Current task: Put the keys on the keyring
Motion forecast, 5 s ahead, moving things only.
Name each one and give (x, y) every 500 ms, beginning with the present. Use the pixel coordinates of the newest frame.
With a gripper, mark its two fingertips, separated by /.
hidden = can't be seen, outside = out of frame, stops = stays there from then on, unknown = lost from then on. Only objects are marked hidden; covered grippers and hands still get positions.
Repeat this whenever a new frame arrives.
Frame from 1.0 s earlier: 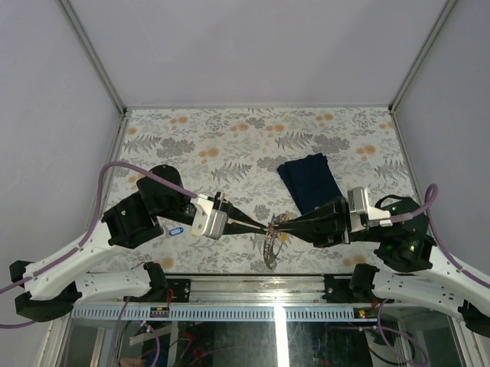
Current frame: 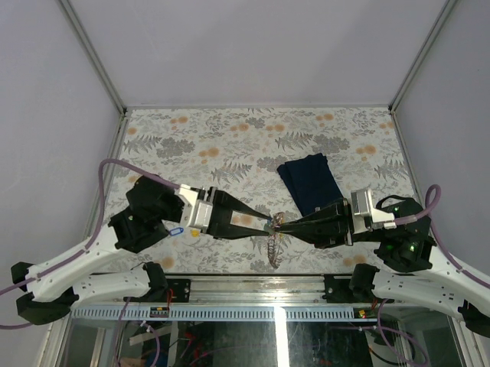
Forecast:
large keyring with tagged keys: (275, 240) (274, 242) (274, 241) (274, 239) (268, 234) (263, 229) (259, 229) (257, 229) (258, 230) (264, 229) (271, 227)
robot's left gripper: (274, 221)/(272, 232) (276, 222)/(274, 232) (276, 226)/(275, 233) (278, 228)/(278, 230) (279, 224)/(279, 224) (268, 215)/(268, 215) (260, 216)/(260, 216) (258, 217)/(258, 217) (257, 218)/(257, 218) (254, 219)/(253, 230) (262, 207)/(263, 219)
robot's right gripper: (274, 226)/(274, 226) (274, 226)/(274, 226) (274, 226)/(274, 226) (274, 226)/(274, 226) (278, 229)/(277, 221) (275, 219)/(277, 209) (263, 221)/(264, 211) (255, 223)/(256, 215) (255, 218)/(255, 218) (266, 224)/(266, 224) (272, 218)/(272, 218)

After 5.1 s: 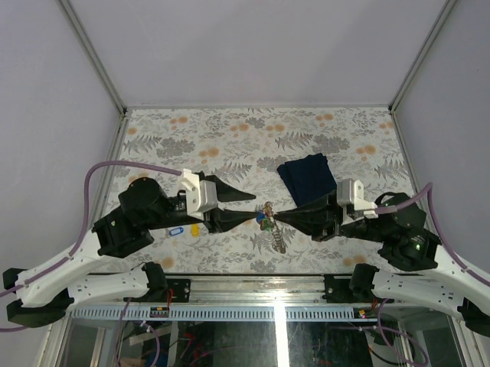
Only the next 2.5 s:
large keyring with tagged keys: (273, 227) (275, 228) (272, 238) (267, 241) (265, 234) (264, 232)
robot's left gripper: (259, 199)/(262, 212) (209, 157)/(229, 169) (201, 168)/(225, 176) (189, 174)/(214, 173) (185, 182)/(210, 178) (169, 184)/(195, 179)
robot's right gripper: (272, 214)/(272, 214) (274, 218)/(274, 218) (269, 231)/(269, 231) (258, 218)/(259, 217) (246, 210)/(263, 192) (286, 198)/(311, 183)

